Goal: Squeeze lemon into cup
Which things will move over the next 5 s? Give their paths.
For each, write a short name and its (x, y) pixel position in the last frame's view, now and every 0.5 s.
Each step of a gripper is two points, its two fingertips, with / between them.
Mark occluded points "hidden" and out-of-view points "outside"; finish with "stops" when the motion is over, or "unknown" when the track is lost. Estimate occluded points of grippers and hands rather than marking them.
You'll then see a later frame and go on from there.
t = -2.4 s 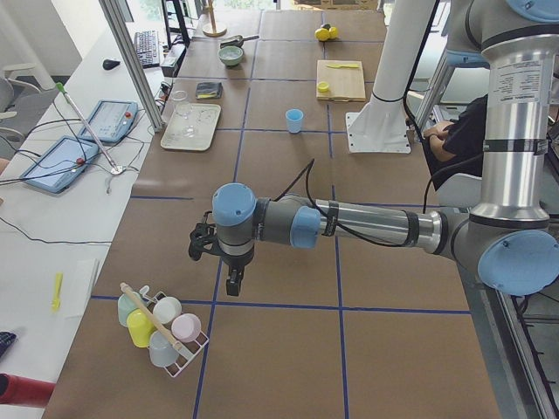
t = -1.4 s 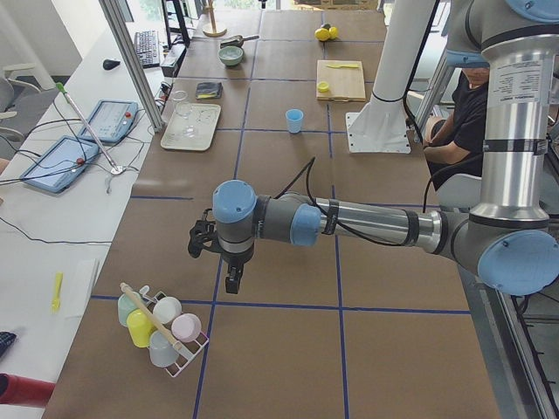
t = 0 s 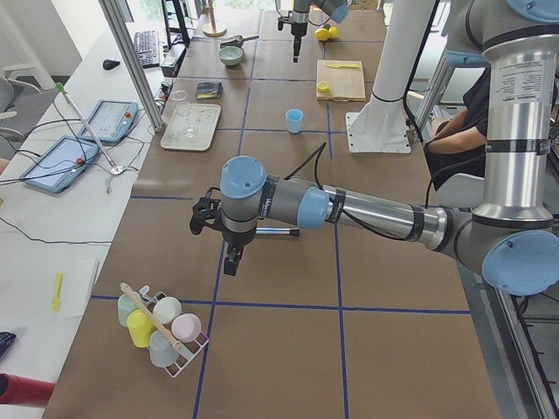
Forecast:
robot's right gripper: (296, 63)/(297, 55) (311, 79)/(311, 70) (319, 88)/(319, 79) (323, 90)/(322, 80) (327, 91)/(326, 81) (327, 93)/(326, 83) stops

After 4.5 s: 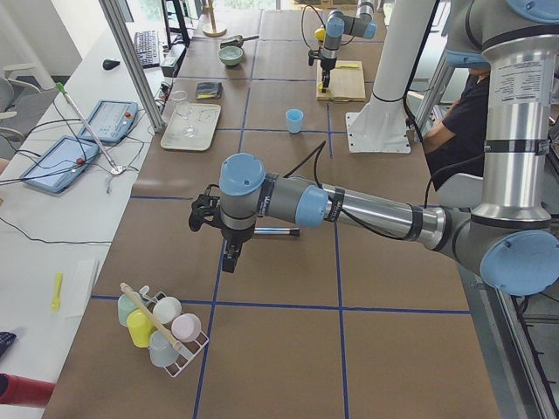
yellow lemon slice: (323, 86) (323, 86) (323, 86) (323, 86) (323, 85) (321, 84) (319, 83) (315, 84) (301, 93) (295, 100) (295, 105)
robot's left gripper: (231, 268)/(240, 239) (230, 268)/(240, 239) (230, 268)/(240, 239) (230, 268)/(240, 239) (231, 268)/(240, 239) (231, 269)/(240, 239) (231, 270)/(240, 241) (231, 272)/(241, 243) (232, 275)/(240, 245) (230, 280)/(239, 250) (230, 281)/(239, 252)
robot's right gripper: (324, 92)/(323, 84) (324, 92)/(323, 85) (324, 91)/(323, 85) (324, 91)/(323, 85) (324, 89)/(324, 83) (325, 86)/(325, 81) (323, 84)/(322, 80) (314, 83)/(314, 81) (299, 94)/(300, 91) (291, 103)/(292, 100) (294, 108)/(294, 104)

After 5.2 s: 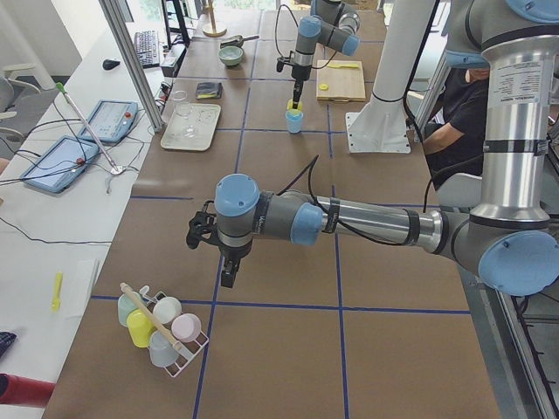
yellow lemon slice: (295, 107) (295, 114) (295, 118) (294, 119) (294, 119) hidden hidden hidden hidden hidden hidden
robot's left gripper: (230, 282)/(239, 252) (229, 285)/(238, 255) (228, 285)/(238, 255) (228, 285)/(237, 255) (229, 271)/(236, 242) (231, 233)/(238, 208) (252, 223)/(254, 201) (255, 238)/(257, 216) (262, 235)/(263, 215) (262, 239)/(264, 219) (262, 241)/(263, 223)
robot's right gripper: (295, 109)/(296, 105) (295, 110)/(297, 104) (295, 110)/(297, 103) (292, 104)/(294, 94) (284, 78)/(285, 67) (280, 54)/(279, 44) (276, 24)/(275, 17) (277, 12)/(275, 6) stops

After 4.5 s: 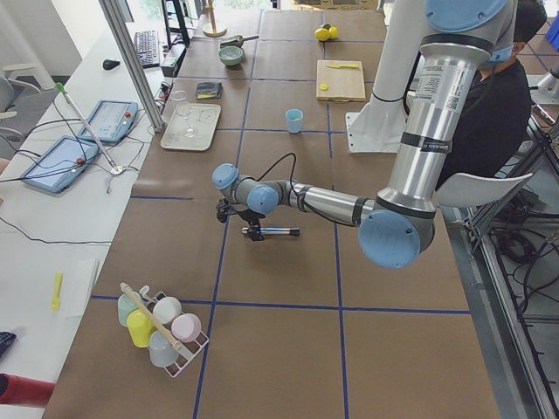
steel muddler with black tip: (271, 231) (270, 232) (269, 228) (265, 209) (261, 166) (257, 124) (267, 98) (280, 89) (286, 88) (286, 91) (283, 94)
robot's left gripper: (262, 239)/(264, 219) (262, 241)/(263, 223) (258, 236)/(258, 230) (251, 213)/(252, 207) (236, 169)/(239, 163) (243, 125)/(245, 120) (254, 91)/(256, 85) (273, 92)/(274, 86) (279, 84)/(281, 78) (278, 89)/(280, 84) (274, 92)/(276, 87)

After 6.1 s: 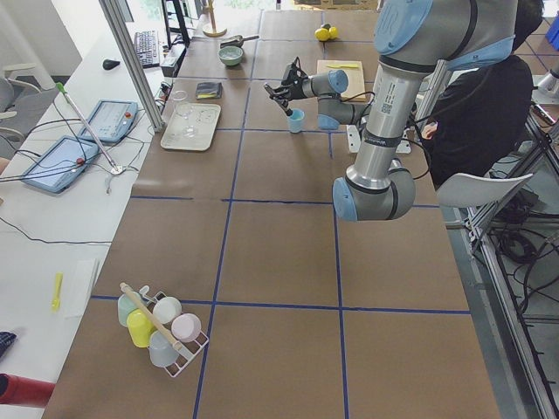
steel muddler with black tip: (279, 100) (280, 99) (281, 98) (282, 98) (284, 103) (280, 102) (276, 100) (271, 98) (262, 118) (252, 139) (249, 164)
robot's left gripper: (271, 98)/(272, 93) (273, 94)/(275, 88) (273, 94)/(275, 89) (274, 96)/(276, 91) (276, 100)/(278, 95) (277, 104)/(279, 99) (277, 103)/(279, 98) (262, 96)/(265, 90) (245, 102)/(248, 96) (229, 131)/(232, 124) (240, 168)/(242, 163)

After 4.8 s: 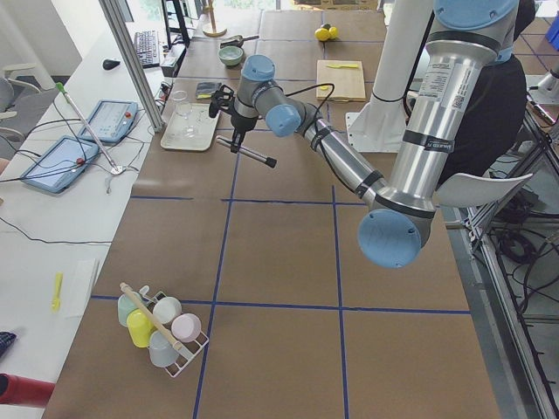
steel muddler with black tip: (246, 152) (253, 182) (259, 213) (264, 231) (266, 235) (267, 237) (267, 237) (267, 237) hidden hidden hidden
robot's left gripper: (233, 152)/(235, 146) (247, 196)/(248, 191) (250, 228)/(251, 223) (254, 237)/(255, 232) (255, 239)/(257, 230) (246, 231)/(251, 212) (212, 225)/(220, 204) (205, 253)/(217, 229) (228, 288)/(238, 259) (235, 299)/(244, 269) (237, 300)/(244, 270)
robot's right gripper: (281, 1)/outside (278, 0)/outside (278, 2)/outside (277, 1)/outside (277, 1)/outside (278, 2)/outside (277, 6)/outside (275, 10)/(275, 4) stops

